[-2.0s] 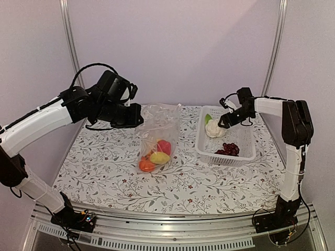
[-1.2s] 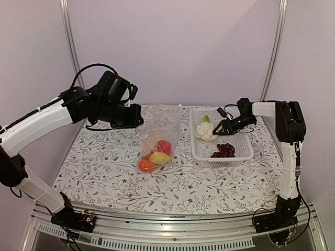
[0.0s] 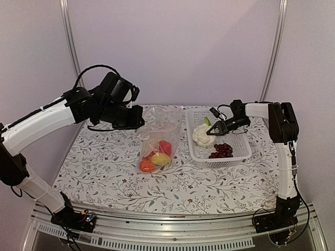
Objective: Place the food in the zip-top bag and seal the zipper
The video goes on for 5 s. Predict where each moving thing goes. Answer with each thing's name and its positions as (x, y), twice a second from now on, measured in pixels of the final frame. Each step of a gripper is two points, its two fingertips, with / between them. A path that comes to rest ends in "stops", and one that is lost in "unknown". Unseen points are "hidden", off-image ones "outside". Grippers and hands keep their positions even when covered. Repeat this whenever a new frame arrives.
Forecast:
white cauliflower with green leaf: (204, 134) (208, 107) (181, 104) (170, 116) (166, 138) (160, 145) (160, 148) stops
bunch of dark red grapes: (222, 152) (222, 152) (222, 152) (222, 152) (222, 152) (222, 152) (222, 152) (222, 152) (222, 152) (222, 152) (213, 120)
yellow toy corn: (160, 158) (161, 158) (161, 158) (158, 159) (149, 157) stops
red toy pepper: (164, 149) (164, 149) (164, 149) (162, 149) (150, 150) (148, 151) stops
orange toy vegetable: (147, 165) (147, 165) (147, 165) (145, 163) (137, 155) stops
robot's left gripper: (143, 123)/(143, 123) (145, 122)/(145, 122) (150, 121)/(150, 121) (153, 121)/(153, 121) (153, 121)/(153, 121) (152, 120)/(152, 120) (152, 119)/(152, 119) (151, 120)/(151, 120) stops
robot's right gripper: (208, 134)/(209, 134) (216, 110)/(217, 109) (190, 106)/(190, 102) (176, 118)/(176, 112) (175, 145)/(169, 129) (173, 134)/(170, 111) (203, 120)/(204, 104) (224, 133)/(227, 125) (224, 147)/(229, 140) (226, 150)/(226, 149) (222, 107)/(222, 106)

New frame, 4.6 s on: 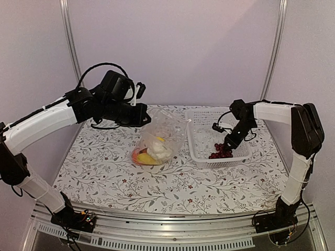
clear zip-top bag: (161, 138) (160, 137) (160, 137) (160, 137) (159, 137) (158, 138) (157, 139) (155, 140) (155, 139) (154, 139) (158, 143)
white cauliflower with green leaf: (160, 150) (159, 149) (159, 149) (160, 149) (158, 149) (155, 149) (151, 150) (148, 151) (150, 153) (152, 155) (157, 160)
bunch of dark red grapes: (222, 152) (212, 115) (196, 103) (178, 106) (168, 121) (167, 133) (164, 141) (162, 145) (162, 144) (163, 142) (170, 148)
yellow toy corn: (149, 158) (149, 158) (149, 158) (149, 158) (148, 158) (145, 157) (138, 155) (135, 153) (136, 156) (138, 160) (147, 168)
red toy pepper: (148, 152) (148, 152) (148, 152) (148, 152) (147, 151) (145, 150) hidden hidden hidden hidden (170, 169)
robot's left gripper: (150, 120)/(150, 120) (149, 119)/(149, 119) (149, 119)/(149, 119) (149, 119)/(149, 119) (148, 118)/(148, 118) (148, 118)/(148, 118) (144, 120)/(144, 120) (143, 120)/(143, 120) (140, 120)/(140, 120) (135, 119)/(137, 119) (138, 93)/(151, 105)
robot's right gripper: (225, 149)/(226, 149) (221, 103)/(221, 102) (200, 83)/(200, 82) (179, 90)/(179, 89) (167, 107)/(167, 107) (162, 126)/(165, 117) (193, 121)/(193, 108) (190, 140)/(188, 128) (180, 142)/(178, 134) (181, 138)/(181, 136) (181, 127)/(181, 125)

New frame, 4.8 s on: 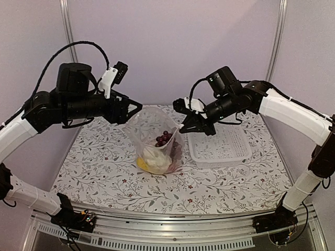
clear zip-top bag: (156, 140) (162, 149) (166, 154) (166, 155) (166, 152) (166, 151) (166, 150) (166, 150) (167, 150) (167, 154) (168, 156)
white cauliflower with green leaf: (156, 158) (158, 163) (159, 165) (159, 165) (160, 163) (161, 162) (161, 162) (161, 161) (162, 161) (165, 163) (166, 164)
bunch of dark red grapes: (169, 144) (174, 155) (177, 161) (177, 161) (178, 159) (178, 158) (178, 156) (178, 155) (178, 156) (180, 157) (181, 158)
yellow toy corn: (145, 166) (150, 173) (153, 176) (153, 176) (154, 175) (154, 174) (154, 174) (155, 173) (156, 174) (160, 177) (161, 179)
red toy pepper: (169, 166) (172, 177) (173, 183) (173, 182) (174, 180) (174, 179) (175, 178) (175, 177) (176, 177) (180, 179) (182, 179)
orange toy vegetable: hidden hidden (185, 177) (185, 177) (185, 176) (185, 175) (186, 174) (186, 173) (187, 173) (190, 173) (191, 173)
robot's left gripper: (129, 101)/(142, 108) (170, 121)/(182, 138) (170, 124)/(178, 136) (176, 135)/(176, 136) (175, 130)/(175, 130) (174, 129)/(174, 129) (174, 127)/(174, 127) (174, 127)/(174, 127) (169, 116)/(180, 127) (182, 110)/(189, 119) (190, 127)/(192, 129)
robot's right gripper: (180, 132)/(180, 130) (185, 131)/(184, 129) (188, 135)/(188, 133) (189, 139)/(188, 134) (194, 127)/(194, 117) (194, 129)/(193, 119) (191, 130)/(190, 123) (188, 130)/(187, 125) (187, 129)/(187, 129) (191, 133)/(191, 133) (192, 135)/(192, 135)

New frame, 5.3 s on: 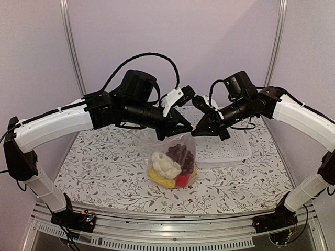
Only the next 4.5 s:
clear zip-top bag: (168, 156) (171, 154) (173, 154) (175, 154) (174, 154) (171, 149) (164, 138) (155, 142) (156, 162) (159, 168)
white cauliflower with green leaf: (166, 165) (168, 165) (171, 166) (171, 166) (171, 166) (169, 162) (164, 149) (150, 148) (150, 165) (150, 168)
bunch of dark red grapes: (181, 158) (183, 156) (183, 156) (184, 156) (183, 156) (182, 152) (179, 142) (161, 136) (162, 154) (169, 169)
yellow toy corn: (161, 179) (165, 179) (168, 180) (169, 181) (169, 181) (168, 177) (164, 167) (149, 148) (159, 135) (162, 138)
red toy pepper: (182, 179) (185, 177) (187, 176) (188, 176) (187, 176) (186, 172) (182, 161) (162, 146) (159, 145) (162, 151)
orange toy vegetable: (191, 173) hidden hidden hidden hidden hidden (162, 173) hidden (141, 144) (144, 145)
robot's left gripper: (191, 128)/(191, 128) (181, 125)/(181, 126) (166, 132)/(167, 132) (147, 139)/(147, 140) (134, 142)/(134, 143) (127, 143)/(128, 144) (122, 120)/(123, 121) (125, 145)/(128, 149) (104, 125)/(116, 137) (87, 103)/(110, 107)
robot's right gripper: (192, 134)/(192, 134) (197, 128)/(197, 128) (200, 126)/(200, 126) (202, 126)/(202, 126) (203, 125)/(203, 125) (203, 125)/(203, 125) (188, 100)/(188, 100) (188, 133)/(187, 131) (211, 143)/(208, 129) (230, 93)/(244, 86)

